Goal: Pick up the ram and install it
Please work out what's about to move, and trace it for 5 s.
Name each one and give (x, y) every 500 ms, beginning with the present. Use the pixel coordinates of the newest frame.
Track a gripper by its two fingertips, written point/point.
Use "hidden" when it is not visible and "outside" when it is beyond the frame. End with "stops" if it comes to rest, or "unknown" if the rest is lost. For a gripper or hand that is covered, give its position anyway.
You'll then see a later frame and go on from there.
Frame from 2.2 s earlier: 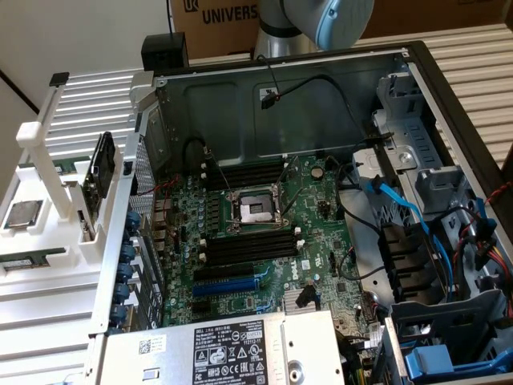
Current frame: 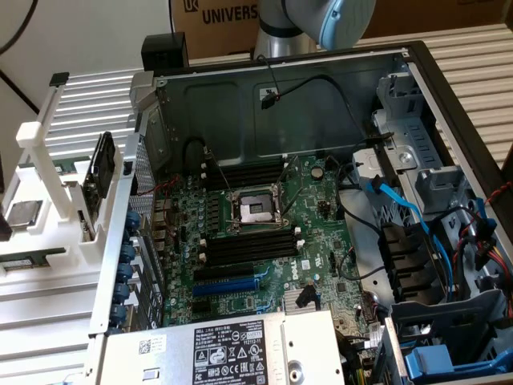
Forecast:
black robot gripper: (4, 210)/(5, 238) (12, 216)/(12, 243) (18, 220)/(19, 247) (21, 222)/(21, 249) (22, 227)/(22, 251) (23, 233)/(22, 253) (24, 240)/(22, 255) (25, 241)/(22, 256) stops

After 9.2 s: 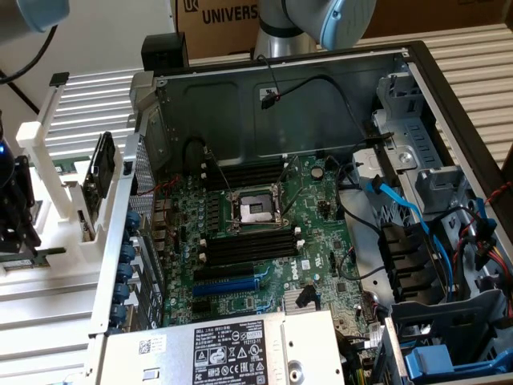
green RAM stick: (30, 259) (30, 259) (30, 259) (30, 259) (30, 259) (30, 259) (30, 259) (30, 259) (30, 257) (30, 255) (28, 247)
black robot gripper: (32, 245)/(29, 259) (33, 247)/(30, 260) (33, 249)/(31, 261) (34, 250)/(32, 263) (35, 252)/(33, 264) (36, 253)/(34, 263) (36, 254)/(34, 261) (36, 255)/(35, 260) (36, 254)/(35, 258) (35, 252)/(35, 256) (30, 244)/(29, 248)

